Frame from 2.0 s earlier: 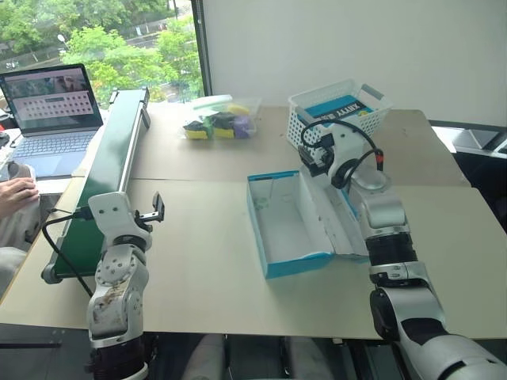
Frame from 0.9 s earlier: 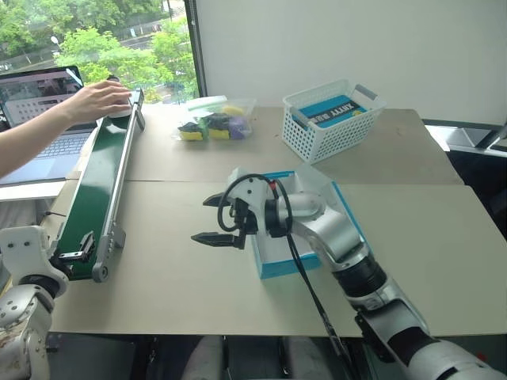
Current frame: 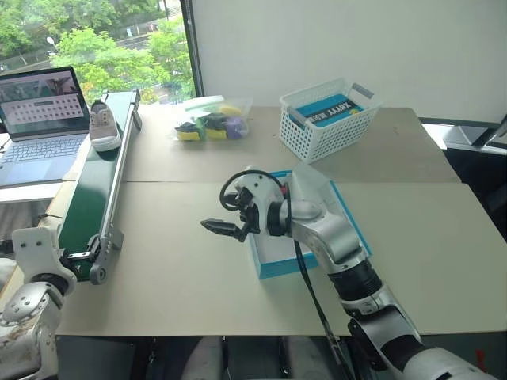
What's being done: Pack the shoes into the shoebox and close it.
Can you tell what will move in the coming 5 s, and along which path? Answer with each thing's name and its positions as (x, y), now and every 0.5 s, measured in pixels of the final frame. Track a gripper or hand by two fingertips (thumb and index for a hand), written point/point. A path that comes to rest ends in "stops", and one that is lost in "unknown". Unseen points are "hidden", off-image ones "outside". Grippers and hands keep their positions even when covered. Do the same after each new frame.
grey sneaker with white sole: (104, 127) (98, 146) (91, 167) (83, 190) (74, 210) (76, 209) (66, 216) (56, 223) (50, 235) (48, 241) (44, 255)
left gripper: (53, 238)/(97, 237) (54, 241)/(97, 240) (54, 239)/(98, 239) (55, 237)/(99, 237) (56, 236)/(100, 236) (63, 230)/(105, 233) (69, 227)/(111, 232) (75, 225)/(117, 231) (79, 230)/(116, 244) (83, 230)/(124, 248) (76, 240)/(120, 260)

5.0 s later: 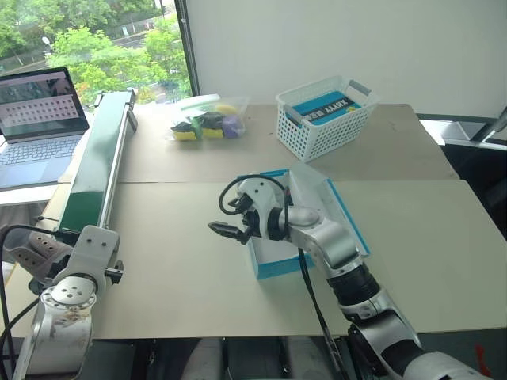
grey sneaker with white sole: (44, 255) (44, 255) (46, 255) (52, 255) (54, 253) (62, 246) (109, 225) (194, 196) (218, 192) (220, 183) (239, 157)
white plastic basket holding a blue box: (326, 117) (326, 117) (326, 117) (327, 120) (328, 120) (332, 122) (335, 123) (332, 120) (327, 116) stops
left gripper: (76, 240)/(120, 260) (65, 242)/(106, 261) (44, 212)/(89, 209) (19, 248)/(59, 246) (42, 248)/(73, 250) (50, 254)/(66, 252) (95, 238)/(104, 236) (180, 206)/(190, 206) (202, 199)/(212, 198) (200, 192)/(213, 191) (201, 198)/(220, 203)
right gripper: (208, 225)/(228, 203) (209, 226)/(230, 204) (210, 227)/(230, 205) (207, 234)/(226, 211) (209, 233)/(228, 210) (209, 232)/(228, 209) (207, 213)/(222, 199) (203, 177)/(208, 180) (205, 180)/(211, 183) (216, 178)/(221, 181) (236, 154)/(240, 157)

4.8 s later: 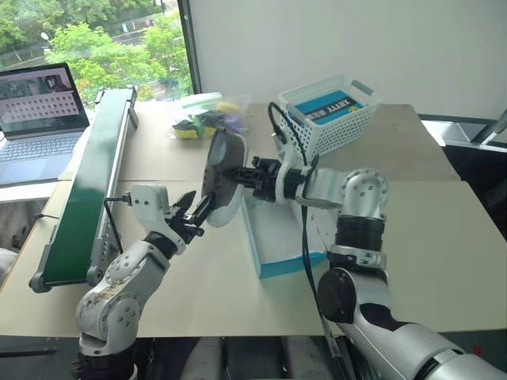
grey sneaker with white sole: (224, 177) (261, 127) (283, 192) (278, 201) (273, 210) stops
grey sneaker with white sole: hidden hidden hidden hidden hidden hidden (14, 101) (71, 106) (103, 116) (98, 134) (91, 155)
left gripper: (196, 191)/(215, 192) (209, 208)/(227, 218) (211, 218)/(227, 232) (204, 212)/(221, 225) (198, 205)/(216, 218) (67, 181)/(101, 180) (44, 207)/(86, 204) (46, 214)/(89, 211) (49, 219)/(92, 217) (53, 222)/(95, 221) (55, 226)/(98, 226)
right gripper: (222, 173)/(226, 176) (257, 127)/(261, 130) (281, 188)/(284, 187) (270, 174)/(274, 171) (260, 160)/(263, 156) (213, 165)/(228, 143) (200, 222)/(216, 194) (201, 225)/(217, 196) (203, 225)/(220, 196) (205, 221)/(223, 194) (210, 232)/(222, 202)
human hand on the left: outside outside outside outside outside outside (3, 98)/(16, 101) (6, 106)/(18, 106) (5, 139)/(14, 140) (2, 177)/(7, 181) (1, 170)/(5, 174)

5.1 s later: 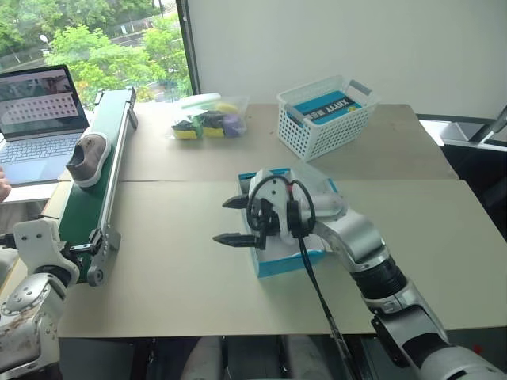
grey sneaker with white sole: (89, 159) (81, 185) (78, 205) (78, 217) (78, 190) (201, 174) (211, 164) (198, 162) (211, 161) (225, 161) (253, 124)
left gripper: (56, 228)/(99, 228) (48, 236)/(90, 235) (47, 237)/(88, 237) (58, 234)/(90, 232) (69, 208)/(93, 203) (191, 192)/(211, 192) (200, 184)/(219, 184) (187, 183)/(207, 183) (201, 183)/(220, 184) (215, 184)/(234, 184) (200, 197)/(229, 212)
right gripper: (212, 238)/(222, 206) (211, 246)/(218, 212) (210, 250)/(217, 216) (211, 246)/(220, 212) (208, 226)/(220, 197) (204, 167)/(209, 171) (208, 165)/(213, 169) (210, 170)/(215, 173) (213, 167)/(219, 170) (217, 163)/(223, 167) (246, 126)/(250, 130)
human hand on the left: (1, 170)/(5, 174) (5, 166)/(14, 169) (5, 163)/(16, 163) (6, 151)/(18, 149) (7, 147)/(20, 144) (5, 152)/(19, 151) (11, 164)/(28, 159) (13, 164)/(31, 160) outside outside outside

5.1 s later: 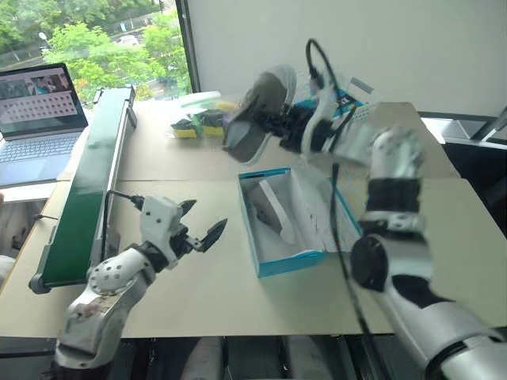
grey sneaker with white sole: (260, 115) (269, 190) (267, 213) (264, 224) (261, 222) (264, 211) (261, 210) (262, 210) (258, 212) (250, 214) (252, 213)
blue shoebox with hinged lid: (299, 221) (299, 221) (297, 220) (292, 219) (288, 214) (288, 207) (287, 205) (287, 205) (285, 205) (277, 205) (276, 204)
white plastic basket holding a blue box: (326, 116) (326, 116) (326, 117) (324, 118) (321, 119) (324, 117) (322, 115) (322, 115) (322, 115) (309, 117) (309, 116)
left gripper: (196, 200)/(227, 218) (200, 206)/(229, 225) (202, 207)/(232, 226) (208, 208)/(237, 227) (212, 206)/(241, 225) (210, 202)/(240, 220) (208, 201)/(238, 220) (205, 200)/(235, 219) stops
right gripper: (253, 117)/(257, 120) (265, 191)/(269, 192) (264, 213)/(269, 213) (263, 227)/(267, 226) (258, 223)/(263, 222) (252, 213)/(262, 215) (254, 187)/(260, 185) (259, 181)/(264, 179) (254, 188)/(259, 185) (244, 192)/(249, 189) (245, 184)/(250, 181)

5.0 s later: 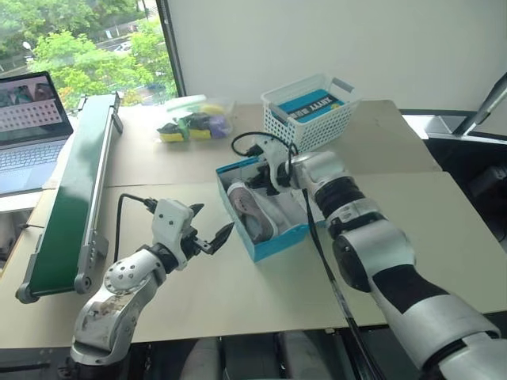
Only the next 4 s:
grey sneaker with white sole: (265, 206) (278, 207) (270, 207) (277, 208) (279, 206) (250, 184) (243, 215) hidden hidden
grey sneaker with white sole: (252, 213) (266, 212) (259, 213) (266, 213) (269, 211) (238, 184) (229, 215) hidden hidden
blue shoebox with hinged lid: (276, 204) (292, 206) (284, 206) (293, 204) (298, 198) (279, 170) (246, 199) (237, 210) (236, 215)
white plastic basket holding a blue box: (309, 116) (330, 117) (318, 120) (327, 118) (327, 116) (317, 113) stops
left gripper: (204, 203)/(234, 222) (211, 207)/(238, 230) (212, 209)/(238, 231) (210, 206)/(235, 229) (209, 205)/(234, 229) (208, 205)/(233, 229) (203, 207)/(228, 230) (146, 216)/(178, 235) (155, 222)/(186, 242)
right gripper: (245, 184)/(250, 181) (280, 159)/(284, 158) (335, 266)/(340, 262) (337, 238)/(346, 233) (338, 211)/(356, 204) (311, 161)/(318, 158) (283, 161)/(288, 160) (221, 156)/(225, 154) (207, 191)/(212, 188)
human hand on the left: outside (63, 137)/(78, 132) (59, 140)/(72, 134) (59, 145)/(73, 139) (41, 170)/(54, 168) (24, 228)/(35, 221) (31, 218)/(43, 210) stops

